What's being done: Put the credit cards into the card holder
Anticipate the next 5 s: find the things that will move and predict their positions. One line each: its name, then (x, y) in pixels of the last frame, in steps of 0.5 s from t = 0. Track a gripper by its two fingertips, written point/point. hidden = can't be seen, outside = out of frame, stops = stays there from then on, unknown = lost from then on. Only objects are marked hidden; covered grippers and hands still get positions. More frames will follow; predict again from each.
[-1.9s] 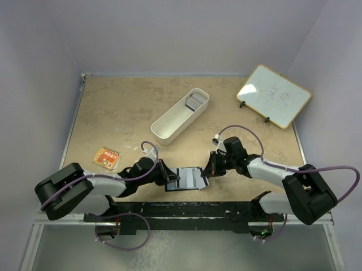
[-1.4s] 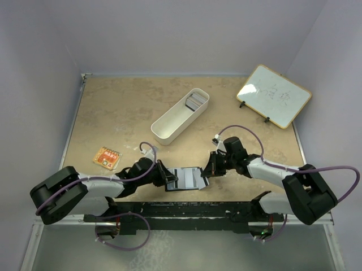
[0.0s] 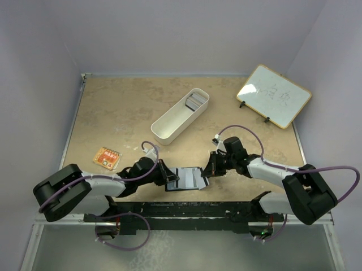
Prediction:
grey card with black stripe: (180, 178) (180, 178) (181, 178) (181, 178) (181, 178) (181, 178) (181, 178) (183, 178) (185, 178) (188, 178) (191, 178)
robot's left gripper: (178, 178)/(179, 178) (179, 178)/(179, 178) (179, 176)/(180, 176) (179, 176)/(180, 175) (178, 175)/(181, 174) (174, 174)/(180, 172) (174, 174)/(181, 171) (177, 174)/(183, 171) (178, 176)/(184, 172) (182, 179)/(188, 175) (185, 178)/(191, 175)

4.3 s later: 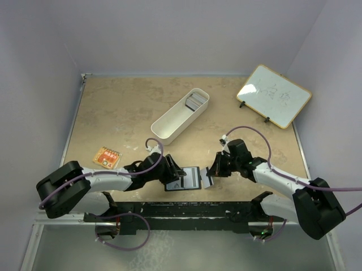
grey card with black stripe: (186, 178) (191, 178) (191, 178) (195, 178) (195, 178) (195, 178) (195, 178) (195, 178) (195, 178) (195, 178) hidden
grey card with black stripe: (206, 178) (206, 178) (206, 178) (210, 176) (205, 171) (195, 176) stops
robot's left gripper: (179, 177)/(185, 174) (185, 178)/(191, 175) (185, 177)/(192, 174) (175, 168)/(184, 164) (170, 174)/(179, 169) (172, 174)/(180, 168) (172, 175)/(180, 169) (174, 174)/(182, 168) (176, 173)/(183, 166) (178, 172)/(185, 165) (184, 170)/(190, 164)
robot's right gripper: (207, 174)/(207, 174) (206, 175)/(206, 175) (207, 175)/(207, 175) (211, 172)/(211, 172) (205, 167)/(205, 167) (193, 173)/(193, 173) (191, 173)/(191, 173) stops

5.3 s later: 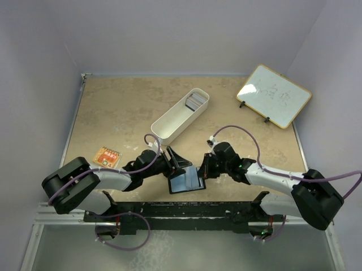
grey card with black stripe: (196, 177) (199, 173) (200, 172) (192, 179) stops
robot's left gripper: (186, 170)/(191, 164) (180, 172)/(187, 166) (170, 172)/(176, 168) (167, 177)/(170, 175) (168, 177)/(170, 176) (169, 177)/(169, 177) (169, 177)/(169, 177) stops
robot's right gripper: (196, 176)/(196, 176) (203, 168)/(203, 168) (198, 168)/(198, 168) (191, 175)/(191, 175) (189, 179)/(189, 179) (189, 179)/(189, 179) (189, 177)/(189, 177) (188, 176)/(188, 176) (192, 174)/(194, 175) stops

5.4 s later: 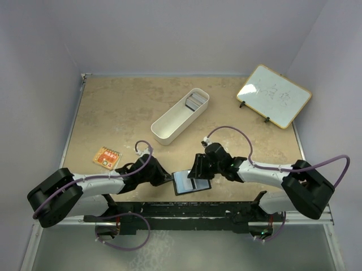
robot's left gripper: (172, 178)/(173, 178) (173, 178)/(174, 177) (169, 174)/(172, 172) (158, 154)/(170, 151) (156, 153)/(171, 154) (154, 155)/(169, 157) (151, 154)/(166, 157) (149, 153)/(164, 156) (150, 154)/(164, 156) (151, 154)/(165, 156) (156, 152)/(169, 151)
robot's right gripper: (188, 177)/(194, 177) (184, 178)/(190, 178) (187, 175)/(193, 175) (182, 133)/(189, 131) (185, 103)/(192, 99) (188, 101)/(195, 96) (191, 106)/(200, 99) (195, 102)/(199, 98) (196, 100)/(197, 99) (195, 93)/(195, 93) (194, 105)/(194, 105)

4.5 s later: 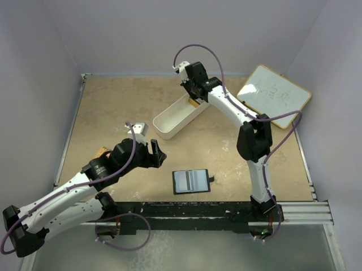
grey card with black stripe: hidden (192, 109) (188, 129) (186, 141) (188, 143) (190, 148) (192, 153) (193, 156) (195, 158) (194, 157) (192, 155)
orange card with black stripe: hidden hidden hidden (186, 142) (187, 143) (189, 147) (191, 152) (190, 153) (188, 154) (186, 154) (185, 154)
robot's left gripper: (151, 154)/(166, 155) (156, 152)/(169, 150) (165, 145)/(174, 141) (172, 140)/(178, 137) (180, 139)/(181, 139) (183, 142)/(183, 142) (185, 146)/(185, 146) (184, 149)/(184, 149) (182, 148)/(182, 148) (175, 148)/(176, 148) (175, 151)/(178, 149)
robot's right gripper: (195, 93)/(195, 93) (194, 106)/(194, 106) (188, 131)/(188, 131) (190, 140)/(190, 140) (190, 143)/(190, 143) (191, 148)/(191, 148) (193, 153)/(193, 153) (194, 155)/(194, 155) (196, 158)/(196, 158) (195, 156)/(195, 156) (193, 155)/(193, 155)

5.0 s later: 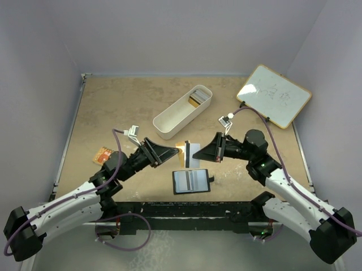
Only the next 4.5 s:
grey card with black stripe: (192, 155) (192, 155) (192, 157) (191, 157) (190, 155) (190, 154) (191, 154) (192, 136) (197, 126) (208, 139)
orange card with black stripe: (185, 154) (184, 153) (184, 156) (183, 155) (182, 153) (179, 154) (175, 156) (174, 160) (174, 153) (173, 125)
robot's left gripper: (176, 151)/(178, 149) (180, 148)/(180, 147) (176, 149)/(176, 148) (178, 150)/(178, 148) (181, 148)/(181, 148) (176, 148)/(176, 148) (172, 152)/(172, 151) (172, 158)/(172, 157) (171, 155)/(172, 155) (172, 114)/(172, 113)
robot's right gripper: (193, 155)/(193, 155) (191, 154)/(191, 154) (193, 157)/(193, 157) (192, 156)/(192, 156) (190, 155)/(190, 155) (190, 156)/(190, 156) (193, 155)/(193, 155) (192, 118)/(192, 118) (196, 121)/(196, 121) (210, 144)/(210, 144)

